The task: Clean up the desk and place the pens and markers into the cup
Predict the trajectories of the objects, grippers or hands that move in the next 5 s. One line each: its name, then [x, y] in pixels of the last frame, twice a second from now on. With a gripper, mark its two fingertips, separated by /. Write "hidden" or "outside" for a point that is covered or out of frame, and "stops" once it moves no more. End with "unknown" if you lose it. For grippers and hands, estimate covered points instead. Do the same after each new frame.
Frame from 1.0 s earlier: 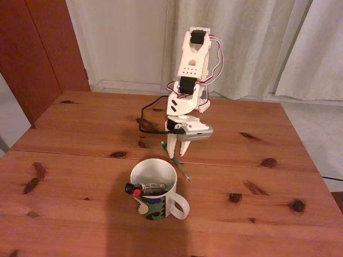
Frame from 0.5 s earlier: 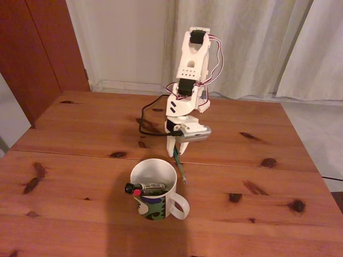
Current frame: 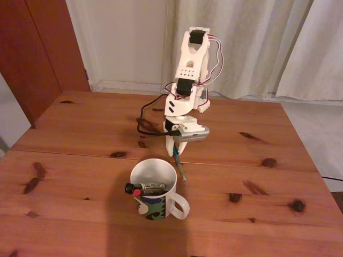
teal and grey pen: [178, 163] [176, 158] [173, 152] [158, 117] [145, 132] [150, 154] [150, 153] [150, 155] [147, 169] [152, 174] [160, 183]
gripper: [178, 156]/[172, 156] [177, 156]/[175, 156] [172, 150]/[170, 150] [158, 122]/[155, 121] [147, 136]/[144, 135] [154, 156]/[151, 155] [153, 156]/[150, 155] [153, 159]/[151, 158] [151, 170]/[148, 169] [151, 171]/[145, 169] [154, 166]/[154, 166]

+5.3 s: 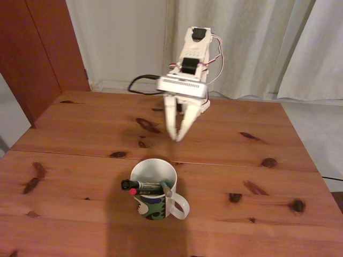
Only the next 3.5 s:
gripper: [176, 140]/[175, 140] [193, 131]/[193, 131] [192, 131]/[192, 131] [193, 128]/[192, 128] stops

